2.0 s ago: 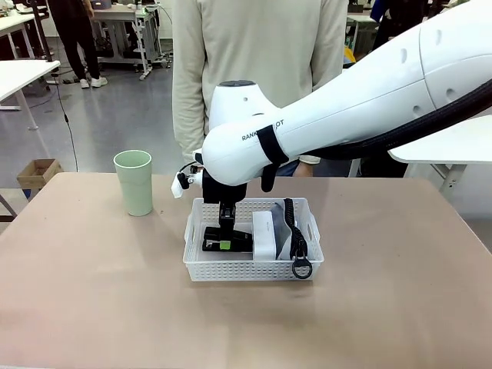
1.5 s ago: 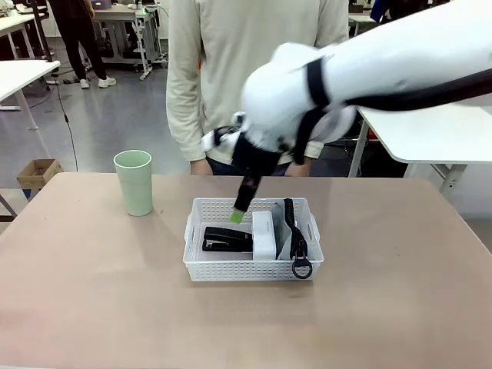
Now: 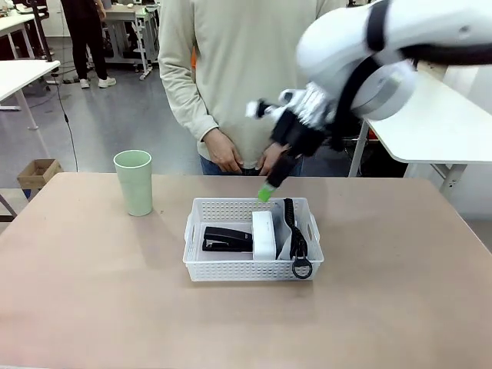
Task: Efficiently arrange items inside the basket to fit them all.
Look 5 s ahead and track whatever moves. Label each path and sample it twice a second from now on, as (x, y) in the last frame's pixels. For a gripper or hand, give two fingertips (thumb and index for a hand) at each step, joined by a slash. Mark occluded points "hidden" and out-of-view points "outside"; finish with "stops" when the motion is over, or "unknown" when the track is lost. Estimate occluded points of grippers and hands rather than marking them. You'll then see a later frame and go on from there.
black stapler: (228, 240) (228, 240) (227, 241) (241, 242) (247, 243) stops
hand on the left: (242, 163)/(241, 173) (233, 159)/(239, 169) (216, 208)/(219, 232) (232, 221)/(234, 244) (232, 208)/(236, 228) (217, 170)/(214, 180) (196, 182)/(190, 192) (188, 193)/(182, 204) (190, 193)/(183, 204) (193, 193)/(187, 204) (206, 193)/(200, 203)
hand on the right: (258, 166)/(260, 175) (241, 155)/(239, 163) (224, 206)/(225, 230) (230, 209)/(235, 228) (236, 187)/(239, 205) (266, 172)/(270, 182) (268, 179)/(272, 188) (266, 182)/(270, 193) (270, 184)/(274, 195) (277, 186)/(281, 196) (294, 187)/(297, 198)
robot's left gripper: outside outside outside outside outside outside (17, 183)/(13, 207) (71, 193)/(51, 185) (80, 198)/(65, 188) (92, 211)/(89, 194) (102, 212)/(98, 197)
robot's right gripper: (269, 188)/(260, 199) (355, 175)/(356, 173) (467, 210)/(488, 195) (443, 198)/(463, 188) (447, 199)/(466, 188) stops

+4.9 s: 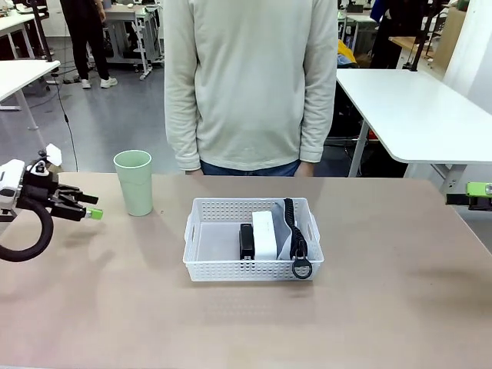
light green cup: (135, 183) (135, 183) (135, 183) (135, 183) (135, 183) (135, 183) (135, 183) (135, 183) (134, 183) (112, 189) (73, 204)
robot's left gripper: (100, 217)/(97, 202) (109, 207)/(102, 191) (124, 213)/(118, 195) (132, 215)/(127, 197) (139, 212)/(135, 195) (143, 206)/(138, 188) (144, 195)/(139, 178) (144, 188)/(140, 171) (146, 179)/(145, 176) (133, 184)/(132, 177) (48, 214)/(72, 198)

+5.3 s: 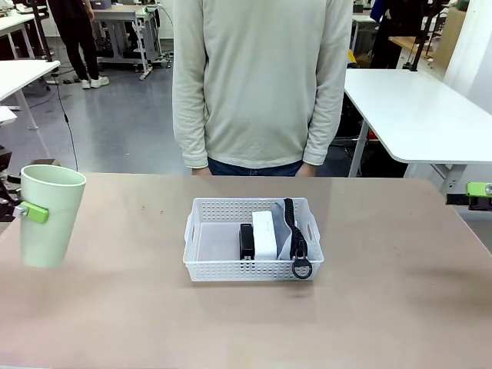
light green cup: (50, 215) (114, 191) (171, 181) (192, 184) (208, 199) (222, 212) (225, 218) (223, 224) (222, 230) stops
robot's left gripper: (45, 220)/(70, 203) (96, 187)/(102, 180) (212, 171)/(194, 181) (210, 171)/(192, 180) (228, 185)/(201, 198) (246, 198)/(215, 209) (244, 211)/(211, 217) (244, 221)/(210, 225) (241, 227)/(207, 230) (243, 224)/(207, 227) (244, 217)/(207, 220)

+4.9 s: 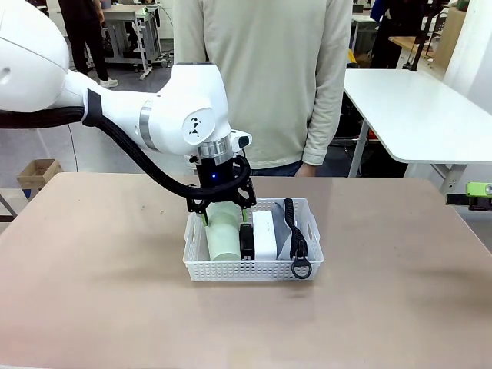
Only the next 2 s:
robot's left gripper: (244, 219)/(208, 222) (241, 185)/(206, 196) (160, 147)/(148, 176) (12, 160)/(36, 197) outside/(22, 207)

